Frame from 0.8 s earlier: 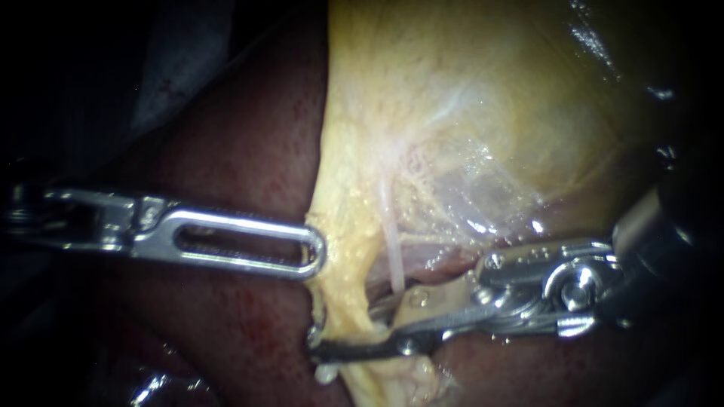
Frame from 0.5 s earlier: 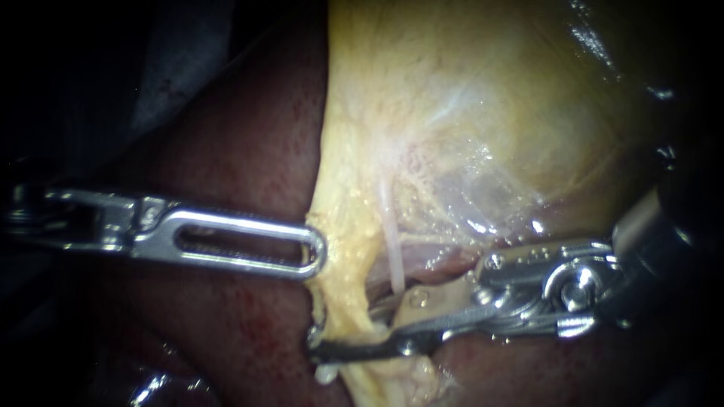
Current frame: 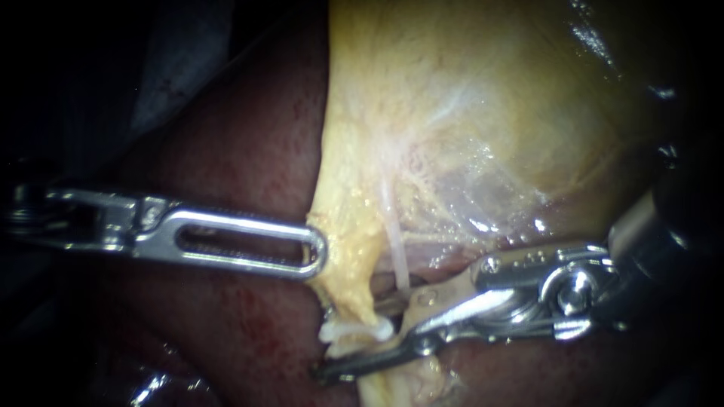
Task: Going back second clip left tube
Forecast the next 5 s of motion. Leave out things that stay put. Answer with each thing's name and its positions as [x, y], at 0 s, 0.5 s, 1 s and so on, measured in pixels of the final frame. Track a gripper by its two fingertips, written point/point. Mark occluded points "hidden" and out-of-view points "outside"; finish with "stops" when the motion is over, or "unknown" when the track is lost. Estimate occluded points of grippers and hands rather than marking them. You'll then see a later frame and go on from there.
white surgical clip: [355, 331] [363, 332] [346, 337] [334, 340] [341, 336] [348, 332] [354, 331] [355, 331] [363, 334] [381, 339] [388, 341]
white surgical clip: [358, 349] [364, 348] [347, 353] [335, 357] [343, 354] [351, 351] [359, 350] [360, 350] [368, 353] [383, 359] [390, 361]
thick yellowish tube: [355, 309] [360, 308] [347, 309] [338, 311] [343, 310] [349, 309] [353, 309] [354, 309] [362, 310] [383, 312] [395, 313]
thin pale pink tube: [400, 268] [404, 267] [398, 268] [393, 269] [396, 267] [399, 266] [403, 265] [403, 265] [409, 268] [424, 274] [433, 277]
left gripper: [326, 253]/[321, 244] [326, 253]/[321, 244] [326, 253]/[322, 244] [327, 253]/[322, 244] [327, 254]/[323, 245] [328, 254]/[323, 245] [328, 254]/[324, 245] [329, 253]/[324, 244] [345, 254]/[340, 245] [379, 259]/[374, 250] [396, 260]/[390, 251]
right gripper: [312, 374]/[325, 314] [340, 372]/[350, 310] [308, 382]/[321, 317] [285, 388]/[301, 320] [298, 375]/[317, 306] [310, 363]/[333, 291] [348, 356]/[368, 282] [446, 318]/[449, 245] [506, 296]/[500, 223] [509, 297]/[504, 223] [511, 297]/[507, 224]

